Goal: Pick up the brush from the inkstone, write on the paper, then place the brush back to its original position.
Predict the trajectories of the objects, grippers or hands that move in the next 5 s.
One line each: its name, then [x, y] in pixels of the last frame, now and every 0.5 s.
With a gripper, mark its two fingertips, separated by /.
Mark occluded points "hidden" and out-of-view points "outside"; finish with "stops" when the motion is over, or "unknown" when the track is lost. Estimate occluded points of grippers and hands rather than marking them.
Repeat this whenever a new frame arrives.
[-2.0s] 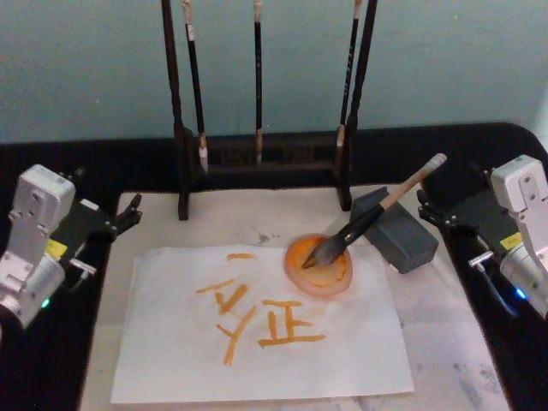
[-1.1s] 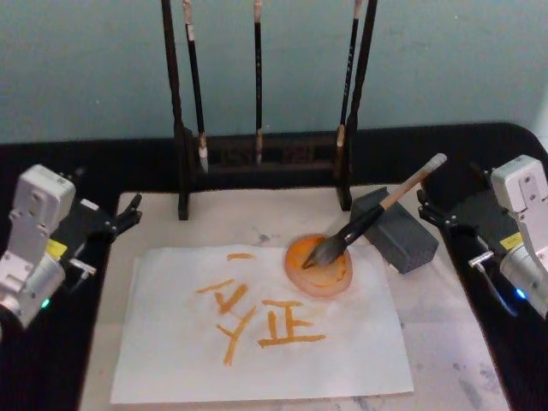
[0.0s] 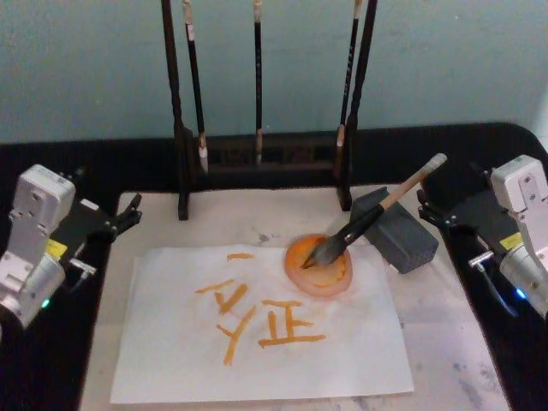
robot's right gripper: [420, 191]/[469, 162] [422, 191]/[470, 163] [426, 190]/[471, 178] [420, 179]/[453, 193] [411, 163]/[436, 189] [403, 155]/[425, 181] [401, 153]/[423, 179] [403, 156]/[420, 176] [410, 163]/[416, 171] [411, 165]/[416, 170] [407, 150]/[411, 155]

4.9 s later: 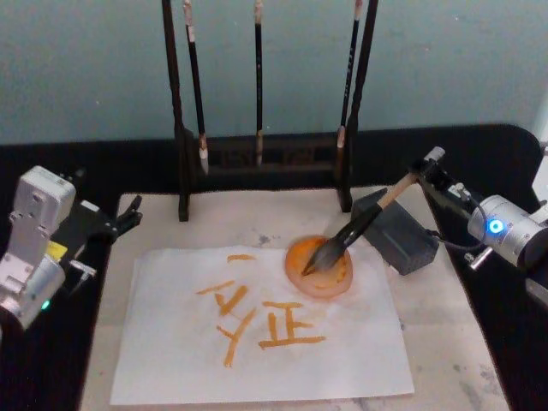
large calligraphy brush: [370, 214] [367, 186] [351, 168] [321, 165] [287, 174] [266, 181] [258, 185] [257, 187] [256, 189] [255, 198] [258, 207]
robot's right gripper: [408, 155]/[412, 160] [400, 121]/[405, 125] [376, 96]/[382, 97] [330, 95]/[338, 92] [285, 106]/[293, 101] [257, 117]/[265, 111] [253, 118]/[262, 112] [249, 127]/[258, 121] [246, 130]/[255, 124] [242, 143]/[250, 136] [243, 156]/[251, 148]

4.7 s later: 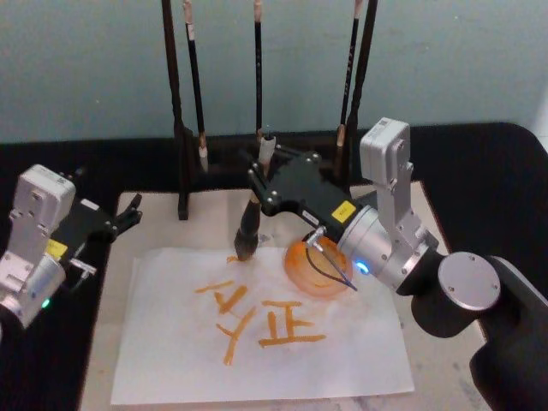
large calligraphy brush: [254, 201] [260, 210] [268, 207] [280, 189] [311, 176] [353, 168] [367, 179] [368, 191] [367, 199] [368, 205] [368, 207]
robot's right gripper: [241, 148]/[249, 141] [245, 159]/[253, 151] [250, 165]/[258, 157] [263, 144]/[271, 136] [316, 97]/[324, 92] [380, 95]/[387, 96] [397, 116]/[403, 119] [401, 130]/[406, 134] [400, 139]/[405, 143] [401, 144]/[406, 149] [401, 148]/[406, 153]

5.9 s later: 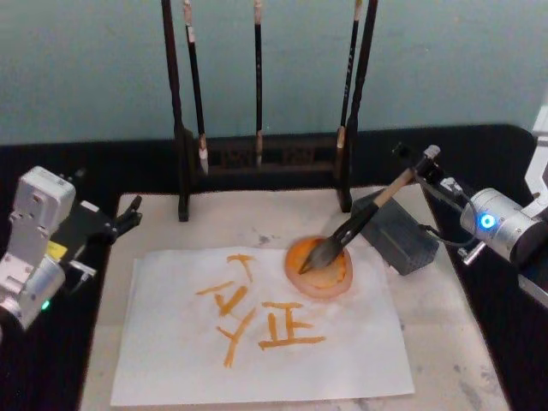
robot's right gripper: [393, 140]/[410, 158] [390, 137]/[414, 162] [389, 138]/[414, 163] [393, 142]/[418, 168] [398, 151]/[423, 177] [408, 161]/[432, 188] [419, 170]/[446, 192] [387, 165]/[433, 157] [369, 190]/[418, 165] [380, 195]/[430, 170] [380, 195]/[430, 171]

